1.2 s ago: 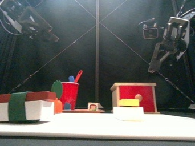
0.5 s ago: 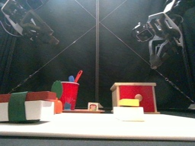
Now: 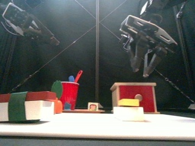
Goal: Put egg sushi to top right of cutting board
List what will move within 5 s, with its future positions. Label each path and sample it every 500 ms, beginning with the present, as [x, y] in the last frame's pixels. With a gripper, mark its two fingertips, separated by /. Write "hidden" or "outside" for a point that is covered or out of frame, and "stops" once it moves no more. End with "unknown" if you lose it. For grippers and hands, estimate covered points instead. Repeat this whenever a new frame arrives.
egg sushi toy: [129, 110] [129, 110] [129, 110] [131, 110] [141, 108] [157, 102] [165, 108] [164, 110] stops
robot's left gripper: [55, 39]/[46, 32] [52, 47]/[44, 43] [50, 51]/[43, 47] [50, 51]/[43, 47] [50, 51]/[43, 47] [49, 52]/[43, 47] [50, 53]/[43, 48] [49, 53]/[43, 48] [51, 51]/[45, 45] [54, 44]/[49, 37] [57, 39]/[51, 31]
robot's right gripper: [133, 65]/[149, 73] [111, 78]/[139, 86] [110, 93]/[141, 98] [112, 105]/[138, 107] [125, 95]/[144, 95] [143, 97]/[160, 96] [151, 105]/[169, 105] [145, 103]/[168, 103] [137, 77]/[156, 78] [136, 64]/[151, 69] [132, 46]/[136, 59]

